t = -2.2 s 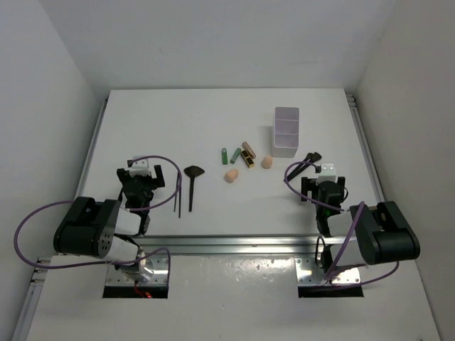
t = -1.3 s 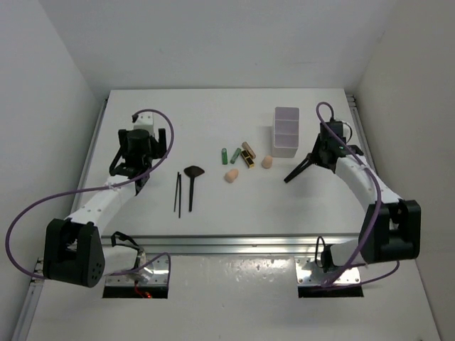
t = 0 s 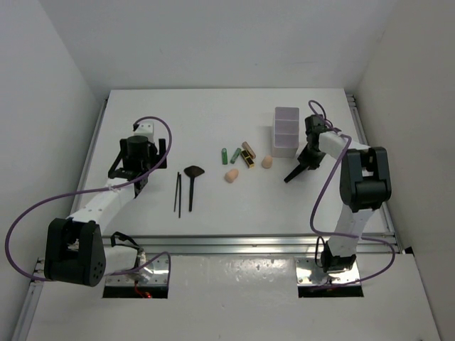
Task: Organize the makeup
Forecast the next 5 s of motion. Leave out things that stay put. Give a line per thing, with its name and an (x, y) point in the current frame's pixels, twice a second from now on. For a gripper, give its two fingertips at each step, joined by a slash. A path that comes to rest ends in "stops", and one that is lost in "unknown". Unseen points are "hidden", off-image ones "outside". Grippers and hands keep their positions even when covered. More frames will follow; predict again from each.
large black powder brush: (305, 166) (308, 170) (314, 171) (318, 159) (294, 108) (279, 101) (280, 111) stops
thin black eyeliner brush: (176, 192) (176, 192) (176, 192) (176, 192) (176, 192) (176, 192) (176, 192) (176, 192) (174, 191) (165, 173) (200, 116)
robot's left gripper: (135, 156)/(160, 156) (136, 156)/(160, 156) (136, 156)/(160, 156) (139, 156)/(163, 157) (143, 153)/(167, 155) (145, 156)/(169, 160) (159, 174)/(170, 176) (168, 187)/(180, 190) (173, 185)/(177, 186) (172, 181)/(172, 181) (184, 85)/(184, 85)
robot's right gripper: (304, 165)/(310, 168) (306, 170)/(311, 174) (314, 171)/(317, 173) (323, 164)/(324, 164) (291, 90)/(293, 90) (283, 94)/(285, 93) (278, 109)/(286, 108) (281, 108)/(294, 106) (288, 118)/(301, 116) (292, 118)/(306, 116) (306, 134)/(318, 134)

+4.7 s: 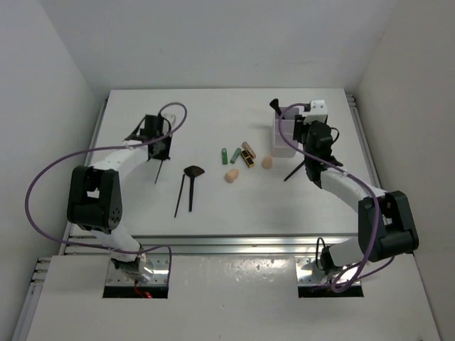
medium black makeup brush: (299, 167) (299, 167) (299, 167) (299, 167) (299, 167) (299, 167) (299, 167) (301, 168) (307, 164) (311, 132) (292, 107)
thin black eyeliner brush: (161, 163) (234, 74) (281, 89) (287, 103) hidden (280, 121) stops
robot's left gripper: (165, 156)/(165, 156) (238, 66)/(238, 66) (286, 84)/(286, 84) (289, 98)/(289, 98) (277, 100)/(288, 106) (242, 80)/(262, 92) (179, 122)/(202, 133) (163, 144)/(187, 152) (157, 157)/(179, 163) (168, 167)/(183, 175) (172, 173)/(185, 182)
robot's right gripper: (299, 122)/(312, 122) (308, 141)/(320, 142) (316, 156)/(327, 158) (320, 165)/(329, 167) (315, 167)/(330, 171) (303, 158)/(315, 163) (304, 157)/(314, 163) (301, 162)/(310, 168) (310, 169)/(311, 169) (316, 119)/(317, 119) (289, 85)/(290, 85)

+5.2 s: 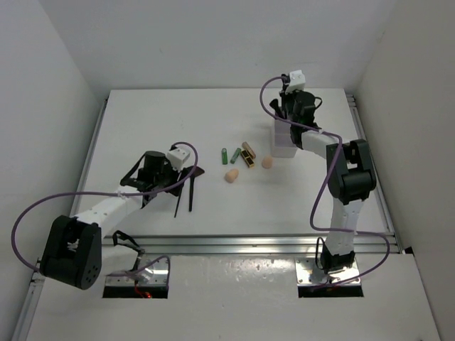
medium black makeup brush: (285, 98) (284, 113) (290, 119) stops
slim black eyeshadow brush: (180, 195) (180, 195) (180, 195) (176, 195) (169, 193) (187, 148) (230, 86) (274, 87) (287, 97) (287, 109) (290, 115)
robot's left gripper: (170, 177)/(183, 185) (172, 179)/(187, 188) (177, 183)/(187, 189) (183, 182)/(183, 182) (177, 184)/(177, 184) (184, 142)/(184, 142) (249, 71)/(249, 71) (279, 70)/(279, 70) (293, 92)/(293, 92) (282, 97)/(295, 104) (262, 63)/(282, 76)
robot's right gripper: (284, 90)/(286, 90) (278, 114)/(285, 113) (283, 103)/(297, 101) (289, 106)/(303, 104) (289, 107)/(303, 105) (304, 113)/(317, 114) (314, 133)/(328, 134) (319, 148)/(332, 149) (323, 154)/(336, 155) (316, 159)/(336, 159) (288, 151)/(309, 146)

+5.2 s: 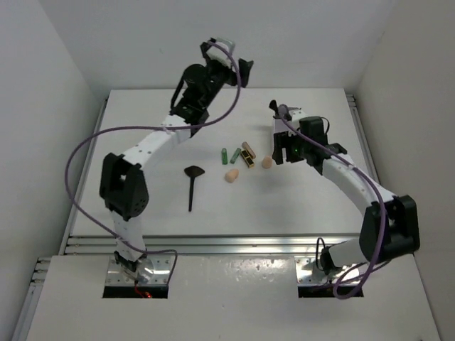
peach makeup sponge: (267, 162) (267, 162) (266, 162) (266, 151) (273, 124) (283, 119) (281, 128) (282, 131) stops
robot's left gripper: (228, 50)/(252, 62) (163, 130)/(187, 136) (150, 142)/(175, 144) (153, 143)/(177, 145) (155, 144)/(178, 147) (155, 145)/(179, 148) (155, 145)/(179, 148) (156, 147)/(179, 149) (156, 151)/(179, 154) stops
robot's right gripper: (274, 156)/(292, 152) (261, 156)/(275, 154) (266, 160)/(275, 158) (266, 158)/(266, 158) (281, 112)/(282, 112) (286, 120)/(286, 121) (284, 129)/(285, 129) (274, 125)/(288, 124) (229, 153)/(247, 145) (226, 177)/(241, 171) (231, 177)/(235, 175)

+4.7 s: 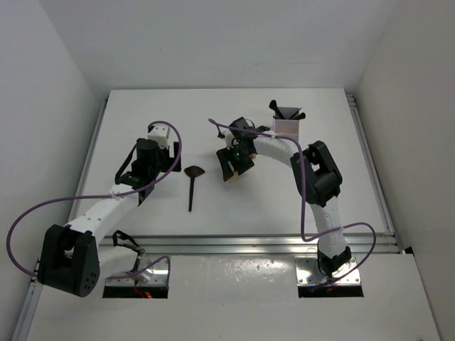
black fan brush: (193, 185) (193, 185) (193, 185) (193, 185) (193, 185) (193, 185) (193, 185) (192, 185) (189, 182) (208, 132) (279, 74)
peach makeup sponge: (232, 175) (237, 157) (260, 129) (287, 125) (289, 131) (291, 133) hidden hidden hidden (291, 133) (291, 133)
robot's left gripper: (156, 154)/(179, 157) (156, 154)/(179, 157) (156, 154)/(179, 157) (156, 155)/(179, 157) (156, 155)/(179, 158) (157, 159)/(179, 162) (173, 174)/(190, 185) (185, 185)/(199, 193) (189, 185)/(189, 185) (191, 111)/(193, 112) (278, 71)/(279, 73)
robot's right gripper: (226, 179)/(238, 174) (232, 175)/(233, 175) (273, 108)/(275, 108) (288, 127)/(289, 127) (280, 129)/(295, 132) (254, 131)/(271, 127) (241, 150)/(254, 146) (254, 166)/(267, 161) (262, 167)/(276, 162) (285, 160)/(300, 160) (304, 163)/(318, 167)

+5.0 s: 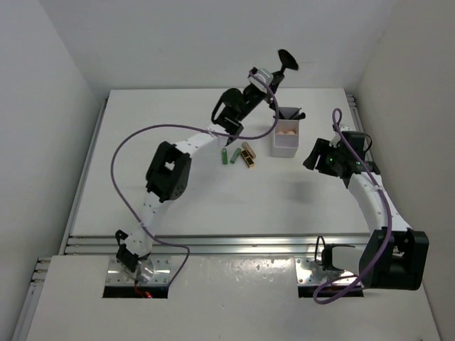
black fan brush: (280, 74) (288, 95) (290, 105) (289, 100) (286, 101) hidden hidden hidden (294, 117) stops
robot's left gripper: (281, 73)/(282, 75) (291, 102)/(292, 103) (289, 103)/(290, 104) (292, 98)/(293, 99) (286, 99)/(287, 100) (281, 89)/(294, 99) (233, 48)/(252, 55) (165, 130)/(185, 133) (157, 137)/(177, 138) stops
robot's right gripper: (305, 163)/(318, 167) (307, 172)/(320, 175) (306, 174)/(320, 177) (307, 170)/(321, 173) (306, 169)/(320, 172) (305, 166)/(323, 169) (281, 145)/(298, 142) (239, 160)/(249, 155) (246, 167)/(257, 161) (246, 166)/(254, 162) (249, 164)/(253, 162)

